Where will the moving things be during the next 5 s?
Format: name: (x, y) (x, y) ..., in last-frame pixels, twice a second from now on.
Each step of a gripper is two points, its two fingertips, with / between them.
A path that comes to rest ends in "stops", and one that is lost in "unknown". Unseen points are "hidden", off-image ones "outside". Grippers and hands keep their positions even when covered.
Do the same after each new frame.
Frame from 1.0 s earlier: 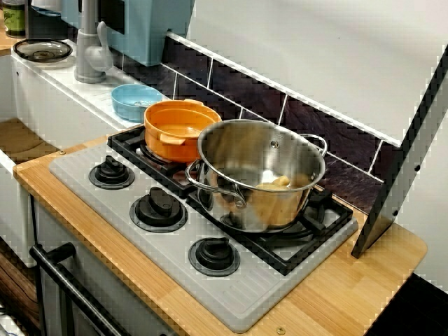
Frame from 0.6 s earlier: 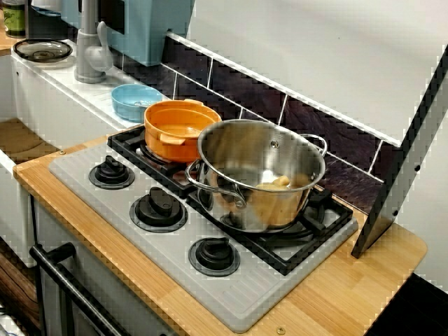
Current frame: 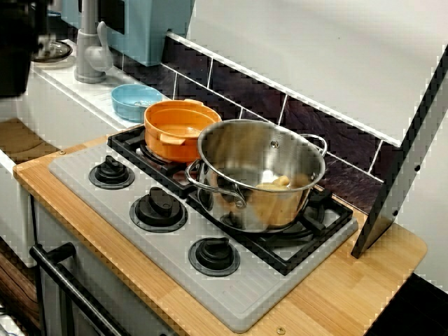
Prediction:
black robot gripper: (8, 94)/(0, 66) (19, 115)/(0, 84) (18, 116)/(0, 84) (76, 101)/(48, 70) (133, 86)/(96, 57) (181, 70)/(136, 44) (187, 53)/(145, 32) (162, 40)/(129, 22) (128, 38)/(117, 21) (100, 42)/(116, 29) (92, 56)/(115, 39)

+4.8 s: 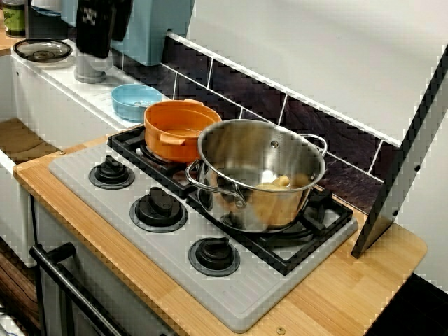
black robot gripper: (94, 56)/(116, 39) (94, 60)/(118, 42) (111, 77)/(132, 59) (127, 94)/(147, 76) (140, 111)/(160, 92) (141, 118)/(161, 99) (139, 118)/(157, 99) (139, 121)/(155, 100) (146, 148)/(162, 125) stops

